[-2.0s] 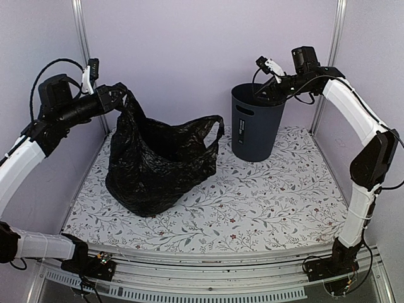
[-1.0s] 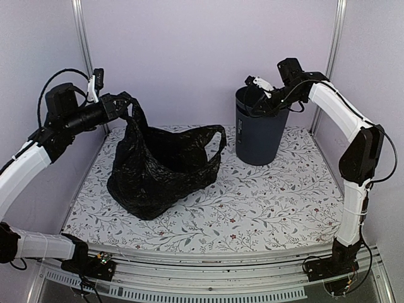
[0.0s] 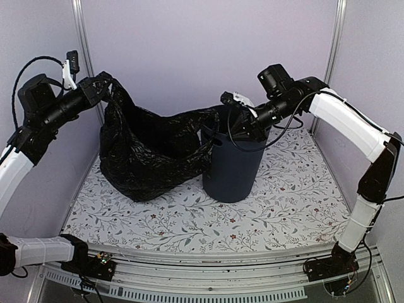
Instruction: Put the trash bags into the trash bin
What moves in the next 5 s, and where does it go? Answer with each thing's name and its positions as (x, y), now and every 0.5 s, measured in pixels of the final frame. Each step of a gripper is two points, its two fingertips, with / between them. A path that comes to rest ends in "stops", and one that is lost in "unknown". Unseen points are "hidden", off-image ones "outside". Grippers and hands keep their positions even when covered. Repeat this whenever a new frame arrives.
black plastic trash bag: (151, 147) (144, 146) (135, 151) (130, 154) (124, 149) (119, 101) (144, 70) (202, 54) (242, 68) (239, 78) (233, 71)
dark blue trash bin: (234, 152) (226, 153) stops
robot's left gripper: (111, 78)/(111, 78) (105, 76)/(105, 76) (105, 76)/(105, 76) (105, 76)/(105, 76) (101, 74)/(101, 74) (85, 12)/(85, 12) outside outside outside (147, 7)/(147, 7) (158, 10)/(158, 10)
robot's right gripper: (229, 137)/(229, 137) (223, 144)/(219, 132) (216, 145)/(209, 139) (197, 152)/(193, 149) (189, 141)/(189, 141) (195, 68)/(195, 68) (221, 26)/(221, 26) outside outside outside outside

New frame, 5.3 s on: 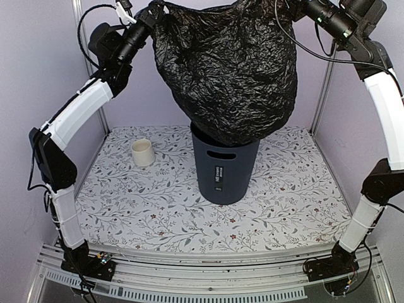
black plastic trash bag: (229, 66) (229, 72) (224, 77) (213, 81) (211, 85) (207, 88) (203, 92) (202, 97) (202, 99) stops
robot's left gripper: (161, 2)/(161, 2) (163, 27)/(163, 27) (138, 27)/(138, 27) (136, 36)/(136, 36) (135, 47)/(135, 47) (131, 44)/(131, 44) (128, 46)/(128, 46) (131, 46)/(131, 46) (133, 46)/(133, 46) (133, 45)/(133, 45) (141, 49)/(141, 49)
robot's right gripper: outside outside (245, 0)/(245, 0) (236, 23)/(250, 9) (281, 79)/(285, 61) (280, 104)/(282, 93) (250, 115)/(251, 106) (242, 126)/(245, 120) (261, 100)/(264, 93) (251, 105)/(254, 102) (245, 111)/(247, 108)

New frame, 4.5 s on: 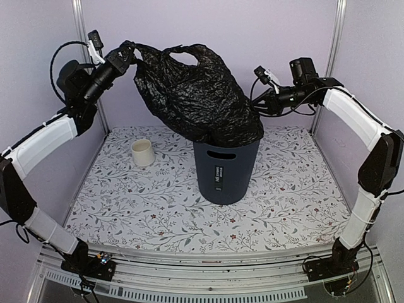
black plastic trash bag: (199, 99) (199, 100) (199, 101) (199, 102) (200, 103) (199, 106) (203, 107) (208, 110) (213, 112) (221, 115) (231, 118)
robot's left gripper: (134, 45)/(134, 45) (142, 49)/(142, 49) (143, 53)/(143, 53) (141, 52)/(141, 52) (147, 59)/(147, 59) (154, 67)/(154, 67) (162, 70)/(162, 70) (170, 74)/(170, 74) (181, 76)/(181, 76) (200, 78)/(200, 78) (222, 82)/(222, 82)
robot's right gripper: (250, 107)/(253, 104) (245, 111)/(247, 108) (269, 113)/(271, 102) (257, 127)/(257, 114) (242, 123)/(244, 115) (226, 138)/(227, 132) (249, 120)/(250, 113) (242, 113)/(244, 107) (235, 129)/(237, 126) (263, 127)/(264, 116) (279, 94)/(278, 82)

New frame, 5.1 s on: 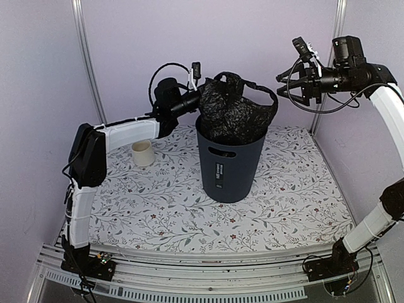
black plastic trash bag: (232, 118) (232, 124) (230, 126) (229, 128) (229, 129) (229, 130) (229, 132) (230, 134) (230, 141) (229, 147) (227, 147)
robot's left gripper: (225, 87)/(225, 87) (222, 86)/(222, 86) (222, 93)/(222, 93) (219, 89)/(219, 89) (218, 91)/(218, 91) (190, 96)/(190, 96) (178, 107)/(178, 107) (178, 128)/(178, 128) (194, 156)/(194, 156) (193, 179)/(193, 179) (172, 155)/(173, 156)
robot's right gripper: (278, 92)/(278, 80) (263, 97)/(265, 88) (244, 109)/(247, 97) (245, 112)/(246, 100) (244, 103)/(245, 102) (269, 101)/(269, 101) (285, 92)/(286, 92) (288, 123)/(288, 123) (282, 150)/(282, 150) (278, 165)/(278, 165) (277, 164)/(277, 163)

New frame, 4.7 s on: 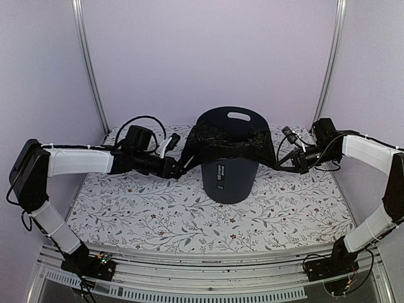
black plastic trash bag: (229, 148) (225, 146) (225, 146) (225, 146) (225, 146) (226, 142) (228, 134) (230, 130) (231, 132) stops
robot's left gripper: (185, 171)/(185, 171) (163, 148)/(168, 150) (156, 143)/(165, 155) (170, 140)/(179, 152) (179, 139)/(182, 144) (182, 123)/(182, 123) (185, 104)/(185, 104) (191, 99)/(191, 99) (196, 118)/(196, 118) (194, 143)/(194, 143) (174, 134)/(179, 134)
robot's right gripper: (276, 167)/(276, 167) (281, 160)/(283, 156) (287, 156)/(288, 143) (268, 155)/(270, 140) (265, 158)/(266, 150) (274, 135)/(274, 135) (273, 115)/(273, 115) (270, 110)/(270, 110) (269, 122)/(270, 122) (264, 138)/(264, 138) (281, 128)/(285, 126)

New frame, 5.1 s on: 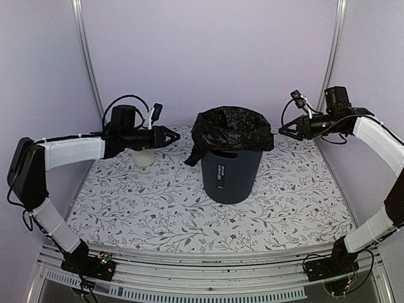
black plastic trash bag: (230, 134) (231, 134) (232, 134) (231, 136) (230, 137) (229, 137) (229, 138) (229, 138) (230, 138) (237, 143) (247, 148)
dark blue trash bin: (231, 153) (232, 153) (232, 152) (232, 151) (232, 151) (232, 151) (232, 151) (232, 151) (232, 151) (238, 155) (248, 160)
robot's left gripper: (174, 138)/(179, 137) (188, 142)/(192, 140) (199, 156)/(203, 154) (200, 172)/(203, 170) (188, 166)/(191, 165) (184, 146)/(188, 144) (196, 168)/(199, 166) (188, 168)/(191, 166) (176, 138)/(180, 135) (197, 141)/(201, 139) (213, 157)/(217, 157)
robot's right gripper: (280, 131)/(285, 129) (273, 138)/(275, 139) (266, 144)/(267, 146) (265, 157)/(265, 157) (272, 155)/(274, 155) (268, 141)/(271, 142) (263, 157)/(266, 160) (267, 157)/(271, 159) (278, 126)/(283, 125) (264, 87)/(266, 84) (255, 112)/(256, 110)

